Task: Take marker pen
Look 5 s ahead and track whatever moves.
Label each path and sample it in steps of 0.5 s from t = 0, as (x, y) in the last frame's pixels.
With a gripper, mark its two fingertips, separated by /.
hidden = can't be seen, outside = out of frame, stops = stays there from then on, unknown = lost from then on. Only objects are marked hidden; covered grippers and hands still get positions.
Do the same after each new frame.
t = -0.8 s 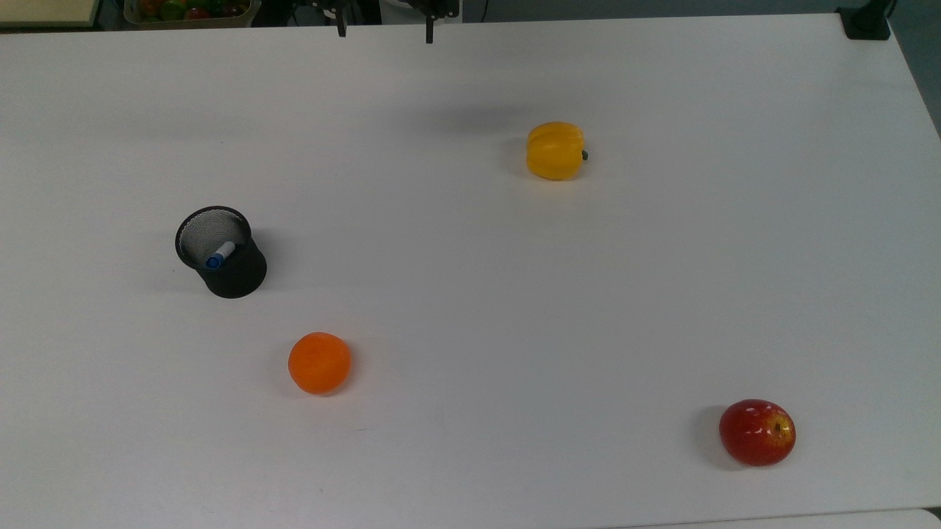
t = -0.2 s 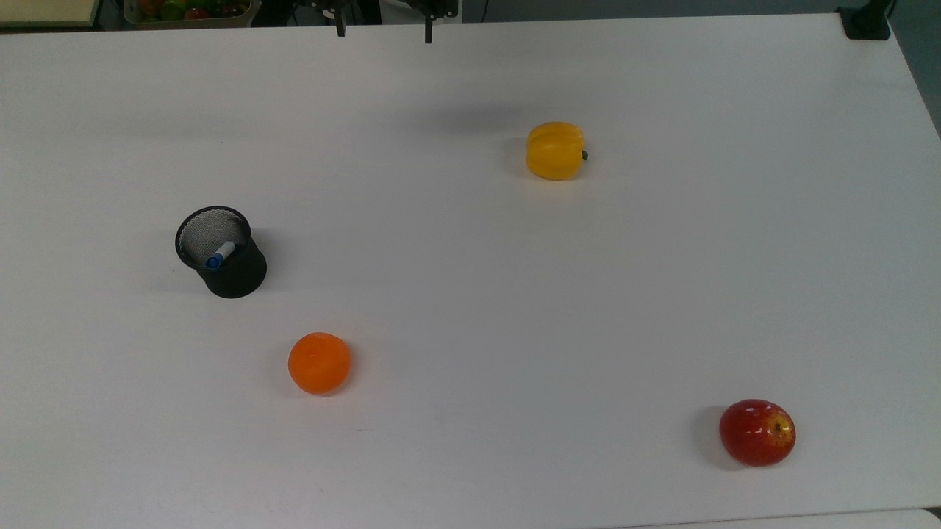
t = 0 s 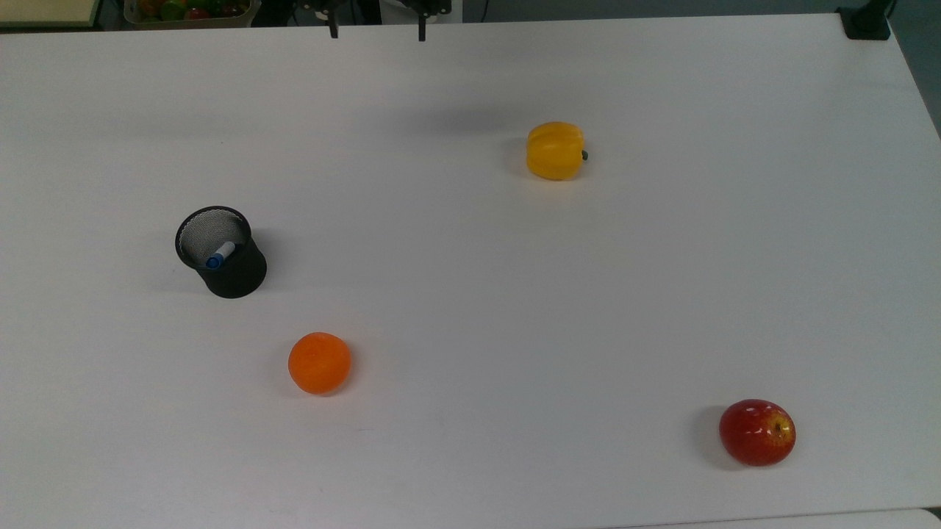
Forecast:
blue and white marker pen: (229, 248) (229, 248) (229, 248) (229, 248) (229, 248) (222, 250) (219, 250) (187, 222) (195, 196) (293, 174) (405, 152)
gripper: (340, 34)/(419, 37) (248, 64)/(328, 63) (176, 148)/(258, 152) (160, 223)/(240, 228) (170, 256)/(229, 262) (190, 266)/(219, 269) (199, 268)/(214, 270) (178, 257)/(194, 259) (148, 206)/(166, 209) (294, 199)/(310, 200) (416, 162)/(430, 162)

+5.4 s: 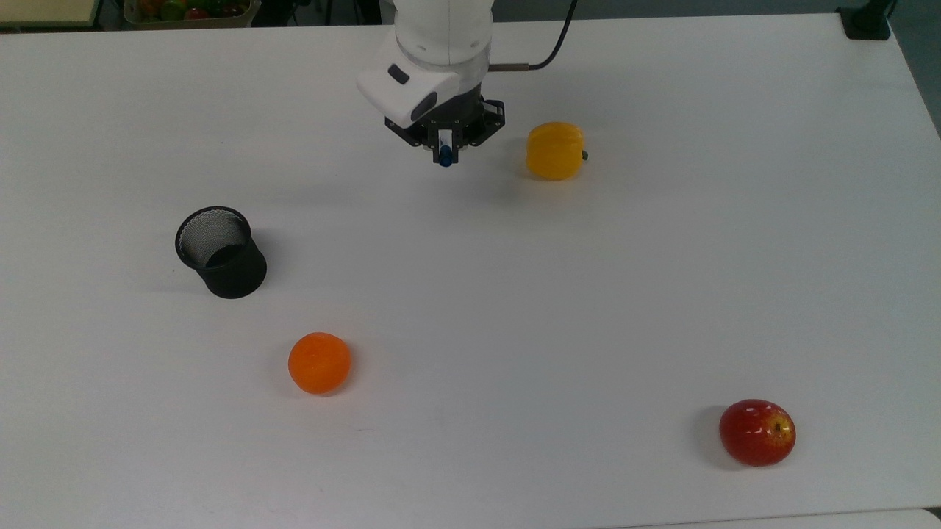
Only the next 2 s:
blue and white marker pen: (445, 138) (463, 165) (476, 176) (508, 187) (529, 185)
gripper: (440, 159)/(454, 159) (459, 195)/(472, 195) (458, 202)/(478, 202) (434, 199)/(498, 199) (388, 146)/(462, 151)

